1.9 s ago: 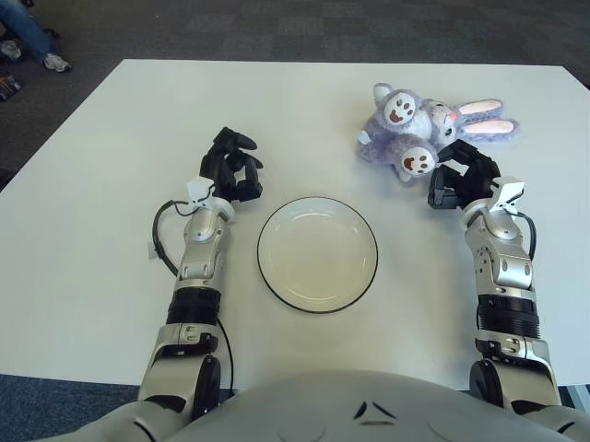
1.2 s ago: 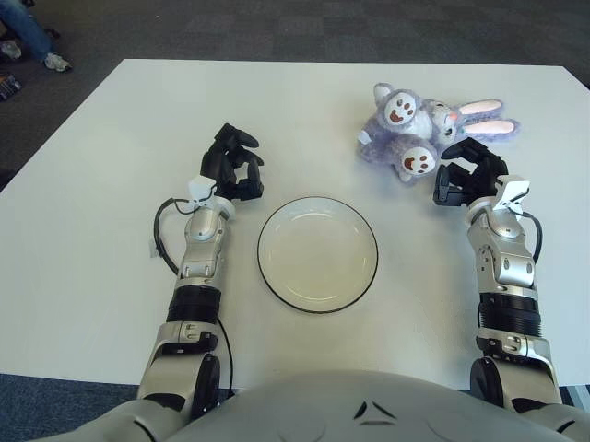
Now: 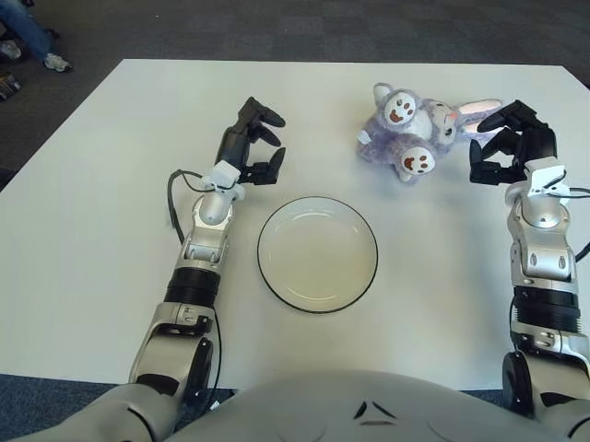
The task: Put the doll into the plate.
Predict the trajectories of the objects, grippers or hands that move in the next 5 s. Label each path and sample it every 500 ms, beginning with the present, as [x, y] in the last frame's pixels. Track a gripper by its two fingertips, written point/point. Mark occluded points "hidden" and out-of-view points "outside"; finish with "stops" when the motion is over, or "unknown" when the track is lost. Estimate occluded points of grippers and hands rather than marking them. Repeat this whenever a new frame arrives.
left gripper: [283, 148]/[284, 123] [299, 150]/[292, 105] [313, 151]/[303, 90] [336, 150]/[324, 73] [353, 148]/[344, 64] [365, 147]/[357, 62] [375, 141]/[368, 57] [383, 142]/[381, 60] [390, 146]/[393, 66] [396, 148]/[404, 73] [401, 148]/[412, 82]
right gripper: [474, 141]/[478, 129] [467, 143]/[475, 130] [455, 151]/[469, 117] [447, 154]/[464, 100] [441, 155]/[455, 94] [440, 153]/[455, 92] [438, 153]/[452, 93] [438, 153]/[450, 92] [438, 155]/[449, 95] [439, 158]/[450, 97] [440, 162]/[452, 96]

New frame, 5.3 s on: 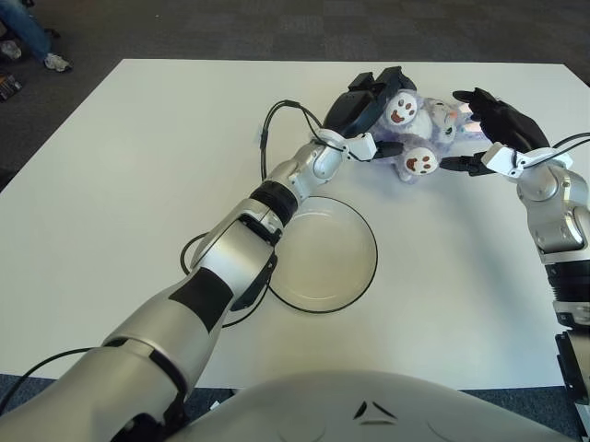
purple plush rabbit: [425, 132] [425, 134] [426, 135] [427, 136] [428, 137] [427, 138] [426, 140] [423, 144] [422, 147] stops
left gripper: [403, 147]/[415, 89] [405, 146]/[412, 105] [406, 143]/[417, 104] [404, 143]/[414, 106] [403, 143]/[414, 107] [404, 143]/[416, 107] [403, 142]/[415, 108] [400, 142]/[412, 108] stops
right gripper: [440, 164]/[454, 94] [442, 162]/[452, 97] [445, 164]/[441, 99] [444, 159]/[431, 93] [443, 159]/[423, 95] [441, 161]/[420, 109] [434, 161]/[422, 119] [429, 162]/[417, 125] [426, 160]/[414, 127] stops

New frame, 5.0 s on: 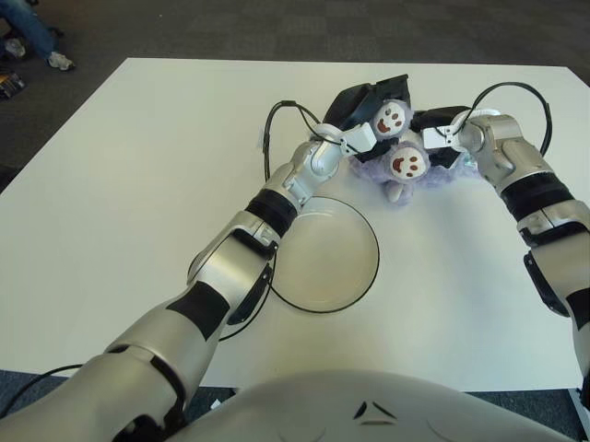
purple plush rabbit: [424, 151] [424, 150] [424, 149] [424, 147] [426, 144] [428, 141] [424, 137] [419, 134] [414, 133] [407, 133] [397, 134]
left gripper: [397, 141]/[409, 108] [397, 140]/[409, 108] [397, 140]/[409, 108] [397, 139]/[408, 109] [396, 140]/[407, 114] [391, 138]/[401, 115] [384, 128]/[394, 104] [376, 118]/[387, 92] [363, 119]/[375, 92] [349, 123]/[360, 93] [331, 130]/[343, 98]
right gripper: [428, 160]/[412, 129] [427, 160]/[413, 129] [426, 160]/[415, 128] [425, 159]/[416, 128] [429, 158]/[420, 124] [432, 155]/[426, 119] [433, 154]/[426, 115] [433, 153]/[425, 111] [429, 152]/[423, 107] [424, 151]/[420, 103] [418, 151]/[412, 103]

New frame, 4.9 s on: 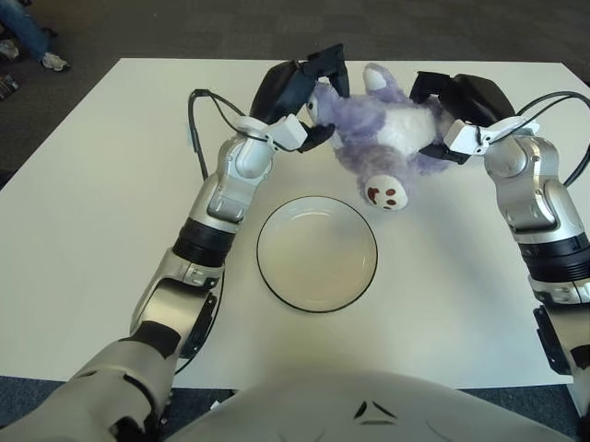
purple plush rabbit: [398, 134] [391, 136] [372, 144] [355, 155] [344, 162] [335, 168] [330, 173] [325, 179] [321, 186] [321, 194] [322, 200]
left gripper: [334, 128]/[346, 97] [319, 136]/[331, 103] [301, 143]/[312, 111] [287, 153]/[299, 120] [276, 160]/[288, 126] [268, 166]/[279, 131] [262, 173]/[273, 135] [257, 181]/[267, 140] [252, 188]/[262, 145] [247, 194]/[257, 151] [246, 198]/[257, 156]
right gripper: [419, 150]/[414, 102] [414, 153]/[407, 105] [399, 157]/[387, 111] [382, 166]/[366, 121] [370, 173]/[351, 130] [362, 178]/[341, 136] [357, 182]/[335, 140] [352, 186]/[329, 144] [350, 192]/[326, 150] [352, 202]/[326, 158] [355, 206]/[328, 164]

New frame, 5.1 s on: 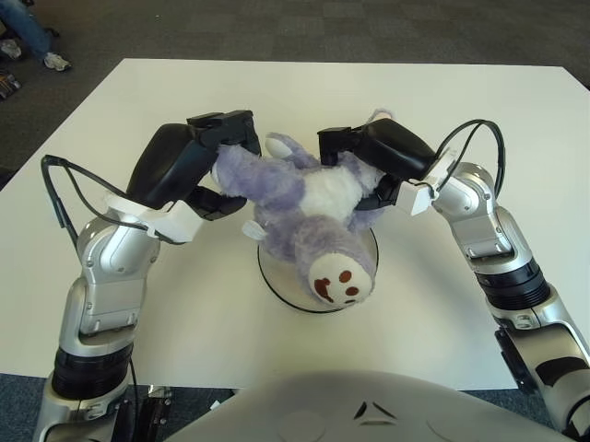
purple plush rabbit: [323, 201] [332, 208] [341, 215] [347, 221] [338, 223] [332, 227] stops
left gripper: [246, 199]/[257, 157] [247, 200]/[258, 162] [249, 201]/[259, 168] [250, 201]/[260, 173] [250, 201]/[259, 172] [251, 200]/[261, 170] [252, 198]/[263, 167] [252, 196]/[262, 165] [251, 192]/[260, 161] [249, 176]/[254, 148] [246, 156]/[251, 133]
right gripper: [356, 206]/[328, 165] [362, 206]/[331, 166] [368, 205]/[334, 168] [371, 206]/[336, 170] [365, 216]/[335, 173] [361, 220]/[327, 171] [365, 223]/[318, 166] [371, 230]/[311, 165] [377, 224]/[313, 151] [393, 188]/[344, 106] [395, 173]/[361, 93]

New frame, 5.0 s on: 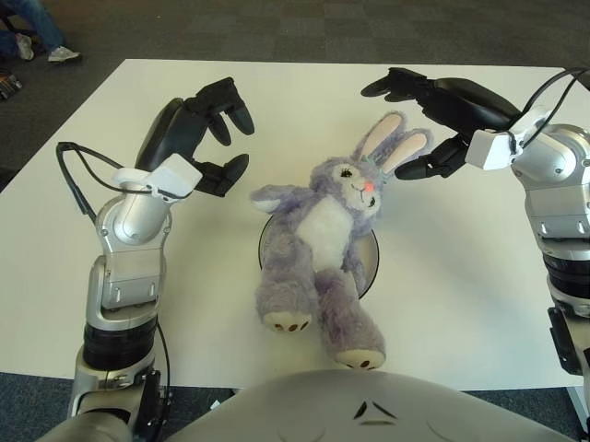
left gripper: [246, 156]/[251, 133] [245, 144]/[250, 121] [244, 133]/[248, 110] [243, 127]/[248, 104] [241, 126]/[248, 104] [240, 124]/[248, 103] [238, 125]/[246, 103] [236, 126]/[244, 104] [236, 128]/[243, 106] [237, 135]/[245, 115] [239, 141]/[246, 122]
right gripper: [395, 173]/[361, 93] [399, 161]/[378, 88] [402, 149]/[394, 83] [411, 138]/[408, 86] [422, 130]/[420, 94] [434, 121]/[432, 103] [437, 125]/[436, 116] [439, 137]/[432, 144] [442, 143]/[429, 158] stops

